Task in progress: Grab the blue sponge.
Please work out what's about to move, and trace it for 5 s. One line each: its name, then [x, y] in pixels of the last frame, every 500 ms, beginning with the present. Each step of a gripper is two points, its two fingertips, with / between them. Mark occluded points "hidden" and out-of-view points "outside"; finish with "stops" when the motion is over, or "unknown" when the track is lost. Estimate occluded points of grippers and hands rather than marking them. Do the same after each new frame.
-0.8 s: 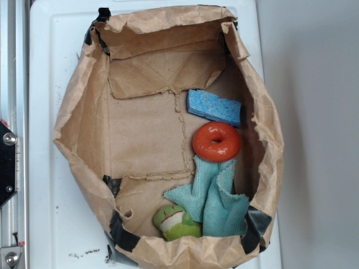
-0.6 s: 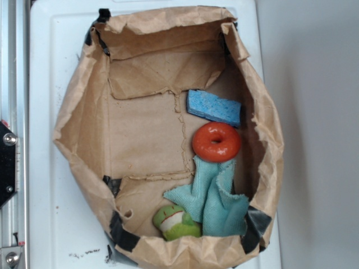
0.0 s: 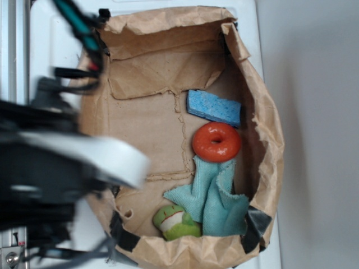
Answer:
blue sponge: [214, 108] [214, 108] [214, 108] hidden hidden [214, 108] [213, 108] hidden hidden [205, 105] hidden
black robot gripper: outside [120, 163]/[144, 108] [137, 142]/[165, 87] [157, 134]/[187, 81] [181, 136]/[209, 85] [197, 134]/[222, 86] [202, 134]/[224, 89] [188, 137]/[211, 91] [167, 140]/[192, 92] [140, 150]/[165, 99] [168, 139]/[191, 92]

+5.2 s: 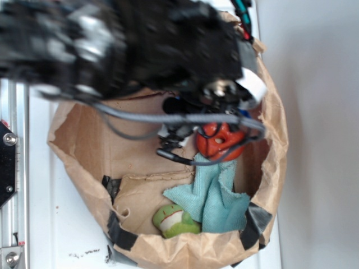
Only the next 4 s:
red toy donut: [220, 141] [220, 141] [220, 141] [221, 141] [222, 140] [223, 140] [225, 141] [230, 143] [230, 145]
black robot gripper: [179, 134]/[202, 90] [190, 155]/[209, 107] [196, 160]/[212, 113] [195, 153]/[209, 107] [192, 141]/[206, 96] [189, 129]/[203, 85] [194, 129]/[206, 86] [197, 136]/[210, 93] [197, 136]/[209, 95]

